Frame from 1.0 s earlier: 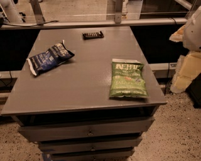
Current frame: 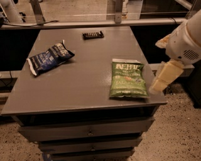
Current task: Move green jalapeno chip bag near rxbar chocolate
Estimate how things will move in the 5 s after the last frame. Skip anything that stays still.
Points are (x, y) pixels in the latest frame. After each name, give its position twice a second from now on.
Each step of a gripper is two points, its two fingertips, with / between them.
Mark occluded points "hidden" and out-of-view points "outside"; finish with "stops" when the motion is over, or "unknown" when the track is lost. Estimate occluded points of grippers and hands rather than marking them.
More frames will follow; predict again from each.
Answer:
green jalapeno chip bag: (128, 79) (128, 79) (128, 79) (128, 79) (129, 78) (130, 75) (133, 70) (135, 65) (136, 54) (136, 41) (132, 32)
robot gripper: (156, 44)/(151, 92) (147, 54)/(138, 97) (142, 65)/(131, 104) (137, 77)/(128, 102) (135, 81)/(130, 94) (136, 79)/(133, 85) (139, 70)/(137, 75) (143, 61)/(140, 66) (144, 48)/(142, 53) (142, 36)/(140, 40) (137, 26)/(135, 30)

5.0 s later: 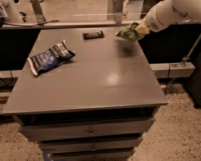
green jalapeno chip bag: (132, 32) (120, 29) (114, 30) (111, 32) (111, 32) (111, 33) (111, 36) (111, 38) stops
robot gripper: (137, 26)/(135, 30) (125, 23)/(123, 26) (117, 25)/(116, 28) (114, 28)/(112, 31) (115, 30)/(113, 33) (114, 29)/(112, 32) (117, 24)/(109, 39) (123, 19)/(108, 48) (133, 19)/(114, 51) (141, 24)/(126, 56) (148, 26)/(139, 61)

